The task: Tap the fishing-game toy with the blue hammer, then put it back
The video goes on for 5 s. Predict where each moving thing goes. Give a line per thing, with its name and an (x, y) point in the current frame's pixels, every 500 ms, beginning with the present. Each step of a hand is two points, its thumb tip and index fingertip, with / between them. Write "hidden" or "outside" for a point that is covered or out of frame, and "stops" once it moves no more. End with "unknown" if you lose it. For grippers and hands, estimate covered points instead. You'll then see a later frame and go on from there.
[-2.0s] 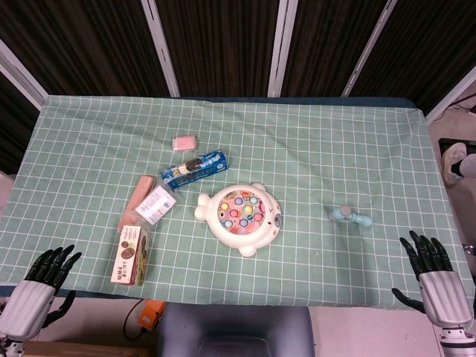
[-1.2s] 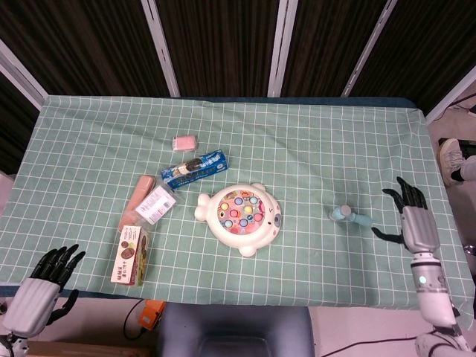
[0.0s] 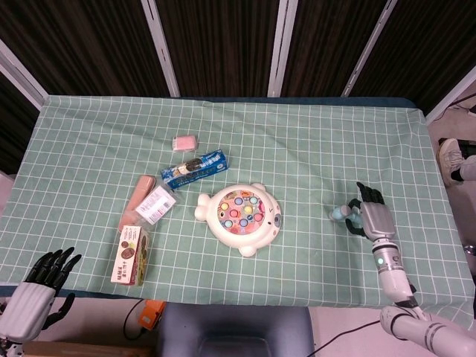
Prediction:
light blue toy hammer: (350, 216) (350, 216) (350, 215) (351, 214) (351, 213) (353, 209) (338, 204) (292, 206) (264, 207) (260, 206) (258, 207)
left robot hand: (72, 295)/(80, 256) (71, 295)/(79, 256) (71, 295)/(79, 256) (71, 295)/(79, 256) (71, 295)/(78, 256) (70, 295)/(77, 256) (70, 293)/(77, 254) (68, 290)/(75, 251) (67, 287)/(73, 248) stops
right robot hand: (347, 220)/(350, 206) (347, 219)/(349, 207) (348, 219)/(351, 206) (349, 218)/(354, 209) (350, 217)/(355, 209) (351, 213)/(357, 206) (337, 208)/(343, 200) (292, 211)/(295, 199) (265, 214)/(262, 198) (261, 212)/(258, 198) (258, 213)/(255, 200)

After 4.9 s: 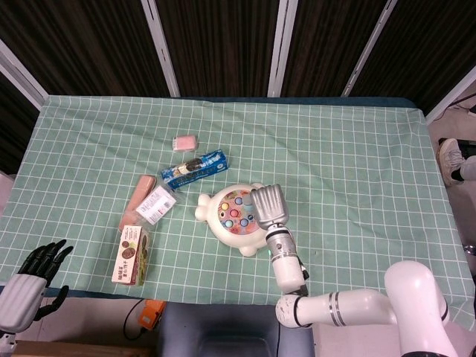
light blue toy hammer: (257, 207) (259, 207) (273, 213) (272, 213) (285, 211) (317, 215) (333, 223) (334, 225) (335, 225) (339, 226) (342, 226)
right robot hand: (257, 213)/(254, 200) (260, 213)/(256, 199) (274, 218)/(271, 204) (272, 218)/(270, 205) (284, 216)/(283, 204) (316, 219)/(319, 209) (331, 226)/(336, 217) (331, 228)/(337, 218) (332, 228)/(337, 219) (339, 233)/(339, 220) (342, 232)/(341, 220)

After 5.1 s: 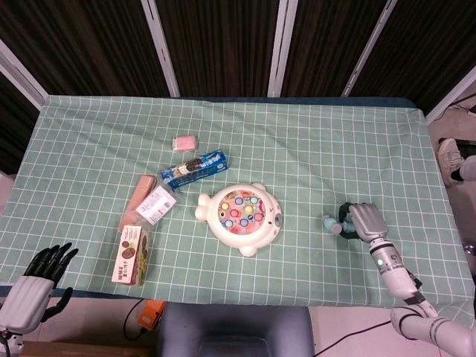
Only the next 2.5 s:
right robot hand: (342, 232)/(341, 220) (344, 230)/(343, 216) (345, 227)/(344, 210) (344, 223)/(345, 210) (347, 222)/(348, 208) (358, 223)/(359, 202)

